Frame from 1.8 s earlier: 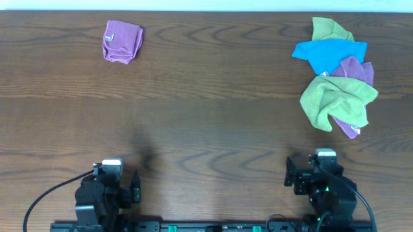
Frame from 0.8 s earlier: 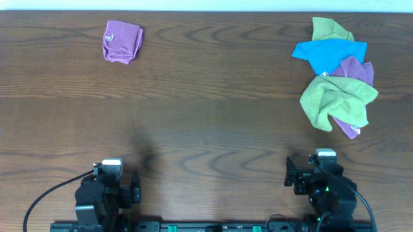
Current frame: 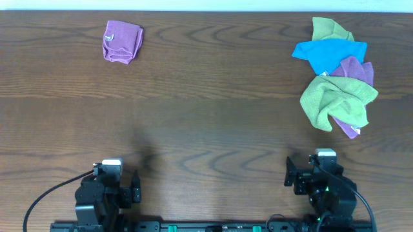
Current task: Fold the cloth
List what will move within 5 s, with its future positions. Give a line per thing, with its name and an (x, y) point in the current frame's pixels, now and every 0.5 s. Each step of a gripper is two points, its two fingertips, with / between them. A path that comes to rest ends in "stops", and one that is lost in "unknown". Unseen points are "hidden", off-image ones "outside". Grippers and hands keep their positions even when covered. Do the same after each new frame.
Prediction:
green microfiber cloth: (337, 101) (337, 101) (337, 101) (337, 101) (337, 101) (337, 101) (336, 101) (336, 99) (305, 108) (249, 133) (221, 137)
robot's right gripper: (288, 158)/(321, 158) (290, 155)/(323, 156) (310, 125)/(346, 131) (320, 97)/(354, 110) (330, 92)/(363, 107) (335, 92)/(362, 110) (326, 100)/(336, 107) (339, 95)/(339, 95) (299, 102)/(299, 102) (240, 120)/(240, 120) (217, 127)/(217, 127)

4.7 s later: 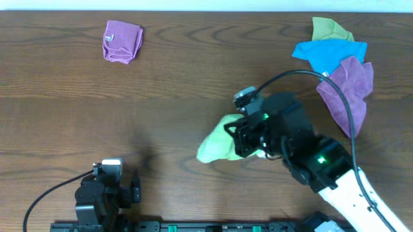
green microfiber cloth: (229, 139) (216, 135) (212, 98) (213, 84) (210, 99) (210, 99) (210, 99) (210, 99) (210, 99) (216, 105) (226, 113)
robot's right gripper: (225, 127)/(225, 127) (214, 121)/(214, 121) (208, 69)/(208, 69) (214, 73)/(215, 72) (213, 115)/(241, 101) (220, 109)/(247, 103) (217, 111)/(241, 114) (215, 112)/(238, 118) (221, 112)/(230, 114) (242, 129)/(242, 129) (246, 127)/(269, 129)

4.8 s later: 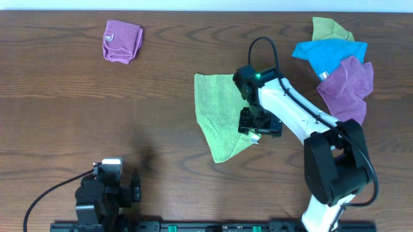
green microfiber cloth: (225, 113) (227, 115) (229, 116) (229, 117) (229, 117) (229, 117) (234, 123) (243, 130) (246, 132) stops
robot's left gripper: (104, 169)/(136, 171) (104, 169)/(136, 171) (104, 169)/(136, 171) (104, 169)/(136, 171) (104, 169)/(136, 171) (104, 169)/(136, 171) (104, 169)/(136, 171) (104, 169)/(136, 170) (111, 161)/(143, 165) (124, 150)/(154, 156) (155, 136)/(174, 131)
robot's right gripper: (249, 134)/(272, 136) (235, 95)/(255, 96) (235, 84)/(256, 83) (226, 89)/(245, 84) (238, 83)/(254, 80) (243, 80)/(248, 79) (269, 100)/(269, 100) (288, 124)/(304, 125) (281, 105)/(304, 107) (268, 99)/(292, 100) (274, 86)/(296, 88)

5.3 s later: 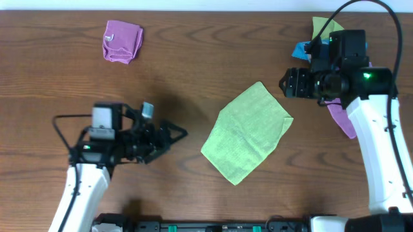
green microfiber cloth: (247, 133) (247, 133) (247, 133) (247, 133) (247, 133) (249, 132) (250, 131) (247, 128) (237, 123) (227, 122) (226, 122)
robot's left gripper: (170, 145)/(185, 133) (187, 164)/(199, 149) (202, 171)/(216, 155) (216, 178)/(231, 162) (223, 181)/(239, 163) (235, 178)/(251, 160) (238, 175)/(243, 169) (236, 168)/(236, 168) (199, 151)/(200, 151) (178, 140)/(178, 139) (162, 148)/(177, 138)
robot's right gripper: (280, 83)/(303, 85) (278, 85)/(301, 88) (276, 85)/(298, 88) (275, 85)/(298, 87) (275, 82)/(298, 85) (274, 82)/(297, 85) (273, 82)/(296, 85) (273, 84)/(296, 87) (276, 97)/(299, 100) (265, 120)/(286, 124) (261, 117)/(281, 122)

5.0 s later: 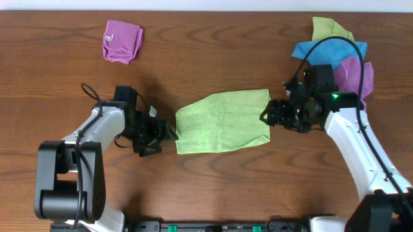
green microfiber cloth: (226, 122) (226, 122) (227, 122) (228, 122) (229, 121) (228, 123) (221, 130) (220, 130) (220, 130) (221, 122) (227, 84)
robot's left gripper: (161, 148)/(177, 137) (168, 148)/(182, 134) (185, 148)/(195, 136) (190, 147)/(203, 138) (194, 140)/(198, 138) (196, 143)/(196, 143) (177, 151)/(177, 151) (177, 151)/(177, 151) (178, 151)/(178, 151) (181, 138)/(182, 138) (175, 72)/(176, 72)
robot's right gripper: (261, 117)/(281, 122) (260, 116)/(280, 122) (258, 114)/(277, 120) (256, 114)/(274, 120) (256, 115)/(274, 121) (258, 118)/(277, 123) (261, 135)/(279, 141) (256, 144)/(271, 153) (246, 141)/(259, 149) (251, 132)/(251, 132) (256, 56)/(256, 56)

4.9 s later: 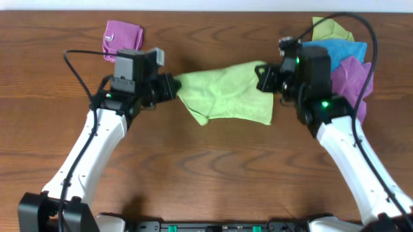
green microfiber cloth: (229, 93) (220, 50) (216, 61) (210, 85) (206, 105) (204, 120) (202, 134) (203, 129) (204, 120) (205, 111) (208, 108)
robot's left gripper: (178, 81)/(179, 81) (175, 37)/(176, 37) (172, 44)/(172, 44) (170, 89)/(171, 89) (172, 118)/(173, 118) (171, 137)/(172, 137) (169, 157)/(169, 157) (169, 151)/(169, 151) (171, 131)/(172, 131) (170, 107)/(170, 107) (168, 99)/(169, 98)
robot's right gripper: (257, 64)/(257, 64) (252, 24)/(252, 24) (251, 42)/(251, 42) (244, 85)/(244, 85) (233, 108)/(233, 108) (230, 138)/(230, 138) (235, 165)/(235, 165) (244, 155)/(244, 155) (247, 129)/(247, 129) (248, 108)/(248, 108) (247, 99)/(247, 99)

